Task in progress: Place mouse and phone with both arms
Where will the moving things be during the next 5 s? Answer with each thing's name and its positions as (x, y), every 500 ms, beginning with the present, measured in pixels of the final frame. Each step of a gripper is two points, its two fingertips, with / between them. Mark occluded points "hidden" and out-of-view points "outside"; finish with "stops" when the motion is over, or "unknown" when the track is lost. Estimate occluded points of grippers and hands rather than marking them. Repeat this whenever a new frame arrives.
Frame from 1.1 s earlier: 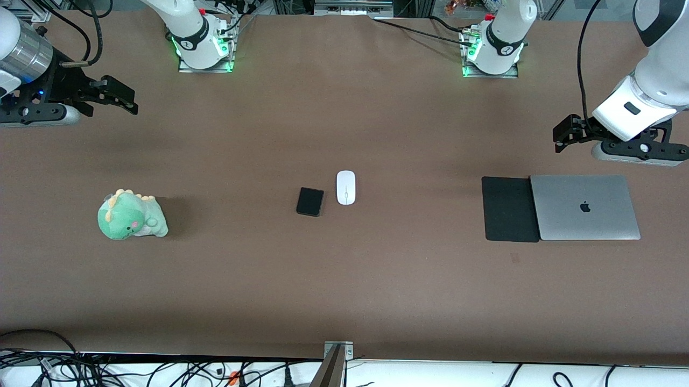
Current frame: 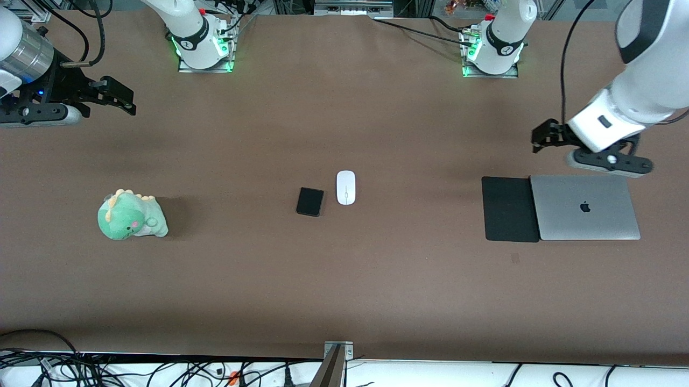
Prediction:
white computer mouse: (346, 187) (346, 187) (346, 187) (346, 187) (346, 187) (346, 187) (346, 189) (378, 198) hidden (519, 210) (515, 210)
robot's left gripper: (536, 149)/(577, 156) (450, 157)/(484, 171) (369, 188)/(399, 197) (338, 189)/(366, 194) (334, 189)/(362, 193) (332, 187)/(359, 190) (336, 191)/(353, 193) (364, 202)/(383, 202) (448, 209)/(471, 209) (515, 214)/(536, 214) (500, 213)/(518, 214)
robot's right gripper: (92, 114)/(133, 112) (92, 114)/(133, 112) (93, 115)/(134, 113) (94, 116)/(135, 114) (95, 117)/(135, 115) (95, 116)/(136, 114) (101, 118)/(142, 116) (106, 120)/(146, 117) (151, 143)/(188, 144) (242, 183)/(273, 190) (293, 193)/(320, 201)

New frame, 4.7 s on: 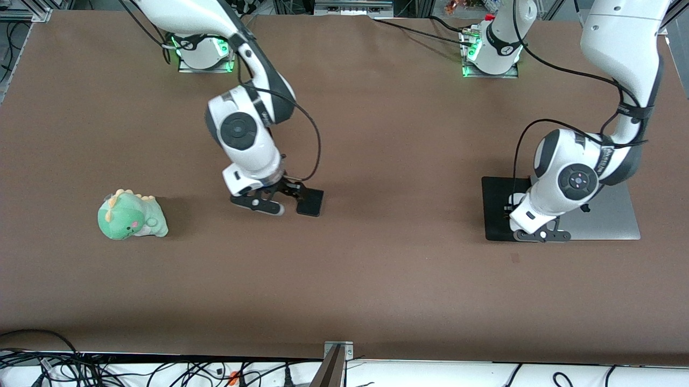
small black phone: (310, 201) (310, 201) (310, 201) (310, 201) (310, 201) (294, 207) (229, 219) (211, 220) stops
robot's left gripper: (508, 217)/(528, 217) (502, 213)/(521, 213) (498, 212)/(527, 213) (529, 204)/(564, 206) (565, 161)/(610, 164) (561, 155)/(608, 160) (579, 164)/(624, 170) (585, 160)/(632, 164) (565, 152)/(611, 157) stops
robot's right gripper: (270, 191)/(299, 198) (297, 194)/(324, 201) (294, 196)/(320, 203) (296, 196)/(322, 202) (298, 195)/(322, 201) (287, 202)/(309, 205) (218, 216)/(243, 214) (192, 215)/(216, 212) (192, 216)/(217, 214) (180, 213)/(210, 211) (138, 160)/(174, 158)

